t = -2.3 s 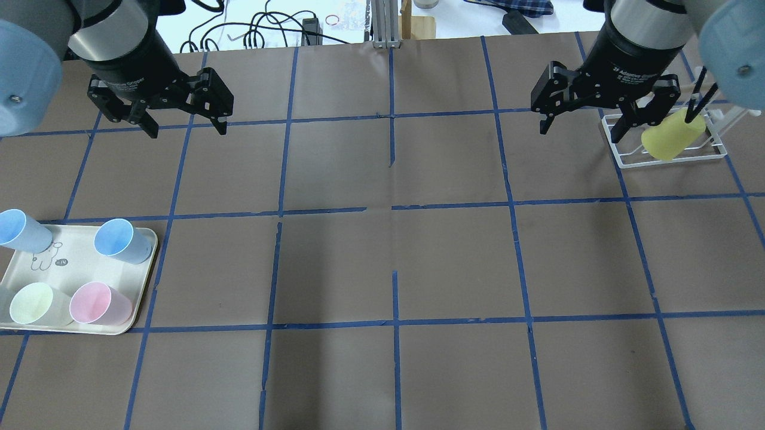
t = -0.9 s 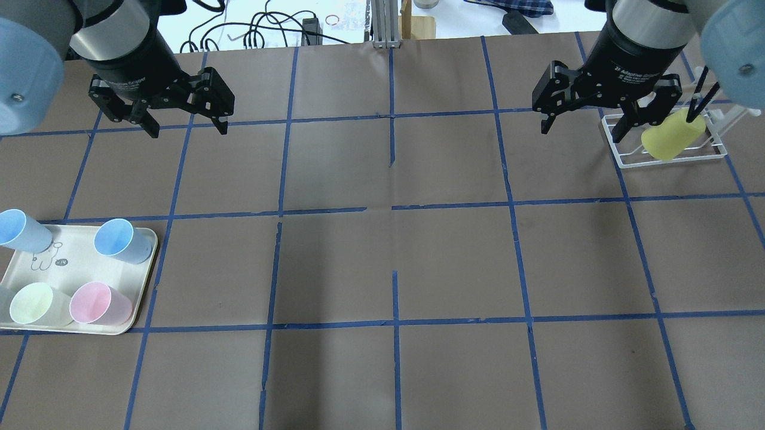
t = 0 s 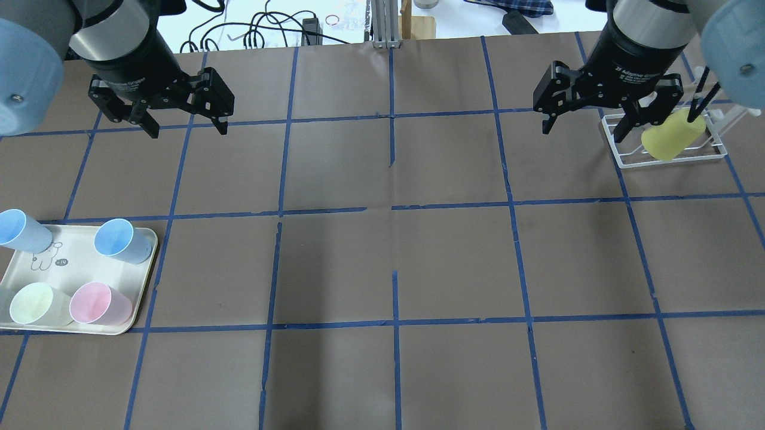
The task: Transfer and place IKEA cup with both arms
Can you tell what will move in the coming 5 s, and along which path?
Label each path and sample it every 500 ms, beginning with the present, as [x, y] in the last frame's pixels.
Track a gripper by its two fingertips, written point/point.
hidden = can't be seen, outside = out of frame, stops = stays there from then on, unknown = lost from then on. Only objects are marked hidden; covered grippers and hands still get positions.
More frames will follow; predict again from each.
yellow cup: [673, 134] [673, 134] [673, 134] [673, 134] [673, 134] [673, 134] [675, 133] [682, 127] [689, 122] [676, 107] [585, 100]
robot's left gripper: [160, 133]/[222, 130] [160, 133]/[223, 130] [160, 133]/[223, 130] [160, 134]/[223, 130] [160, 134]/[223, 130] [161, 134]/[223, 131] [161, 134]/[223, 130] [161, 134]/[223, 131] [161, 135]/[223, 132] [164, 135]/[226, 131] [176, 138]/[237, 133]
robot's right gripper: [547, 131]/[612, 139] [573, 126]/[636, 128] [665, 115]/[720, 103] [686, 124]/[719, 98] [685, 130]/[708, 100] [674, 133]/[695, 105] [666, 137]/[686, 110] [667, 133]/[681, 115] [679, 124]/[695, 105] [678, 103]/[700, 84] [577, 88]/[603, 85]

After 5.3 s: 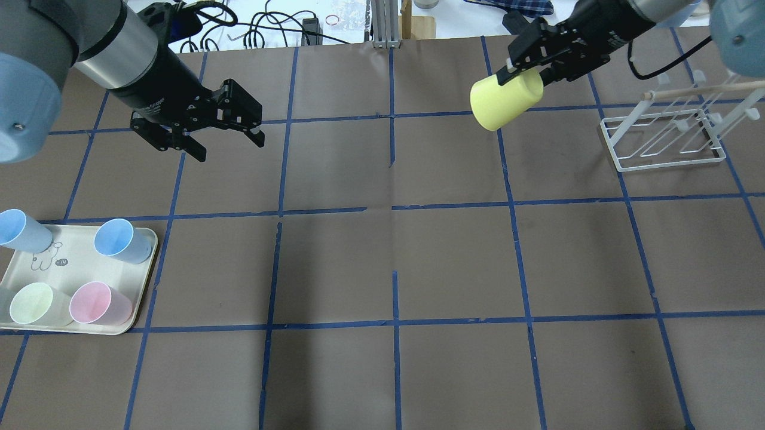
yellow cup: [507, 97] [471, 98] [441, 96] [411, 94] [396, 92] [395, 89] [394, 88] [394, 89] [394, 90] [392, 91] [388, 93]
robot's left gripper: [206, 156]/[260, 143] [246, 180]/[276, 151] [282, 156]/[284, 114] [325, 140]/[318, 93] [330, 134]/[319, 87] [339, 140]/[329, 97] [355, 146]/[348, 104] [361, 136]/[350, 94] [371, 133]/[358, 91] [380, 134]/[369, 94] [387, 128]/[378, 94]
robot's right gripper: [500, 82]/[528, 89] [467, 81]/[495, 92] [445, 82]/[472, 94] [405, 73]/[427, 92] [397, 71]/[416, 92] [397, 68]/[416, 89] [396, 66]/[416, 88] [396, 67]/[415, 89] [396, 68]/[415, 89] [395, 69]/[414, 91] [389, 72]/[408, 93]

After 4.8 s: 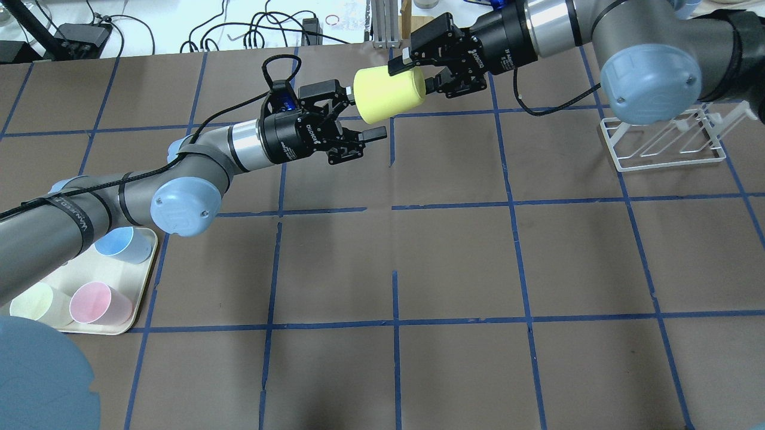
yellow cup: [388, 93] [387, 92] [389, 91] [390, 90] [374, 114] [352, 142] [286, 152] [180, 157] [80, 178] [39, 213] [53, 229]
robot's left gripper: [385, 132]/[374, 93] [389, 125]/[381, 97] [386, 112]/[384, 105] [384, 107]/[384, 106] [378, 125]/[378, 123] [336, 154]/[337, 153] [272, 162]/[273, 161] [165, 151]/[167, 151] [32, 173]/[34, 173] [9, 206]/[10, 206] [28, 224]/[29, 224]
robot's right gripper: [391, 71]/[410, 92] [388, 72]/[408, 93] [388, 70]/[409, 93] [389, 58]/[417, 92] [390, 56]/[418, 91] [394, 52]/[422, 89] [432, 94]/[471, 111] [492, 117]/[539, 121] [505, 114]/[554, 116] [507, 106]/[557, 107] [508, 104]/[559, 106]

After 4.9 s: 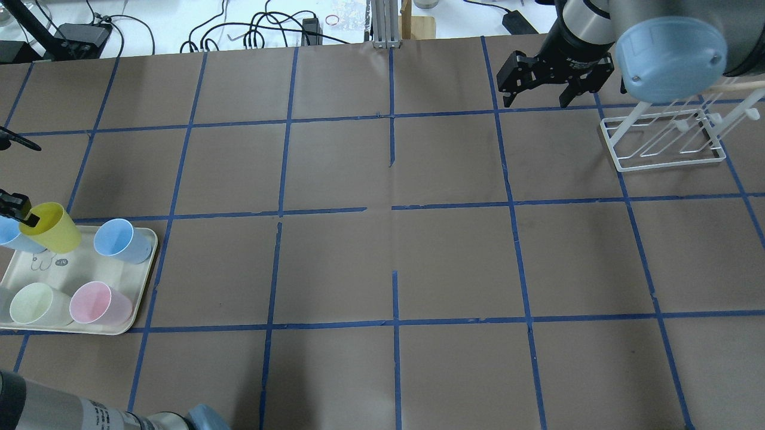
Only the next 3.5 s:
yellow cup: [51, 228] [61, 232] [68, 235] stops
robot's left gripper: [26, 222]/[27, 222] [41, 228]/[42, 228] [47, 230]/[48, 230] [39, 230]/[55, 232] [15, 208]/[54, 209] [84, 169]/[136, 162] [153, 146]/[214, 136] [155, 138]/[218, 130]
robot's right gripper: [508, 104]/[558, 105] [510, 106]/[561, 108] [510, 107]/[561, 108] [509, 106]/[560, 108] [509, 108]/[559, 110] [523, 114]/[576, 113] [537, 110]/[597, 109] [547, 107]/[613, 105]

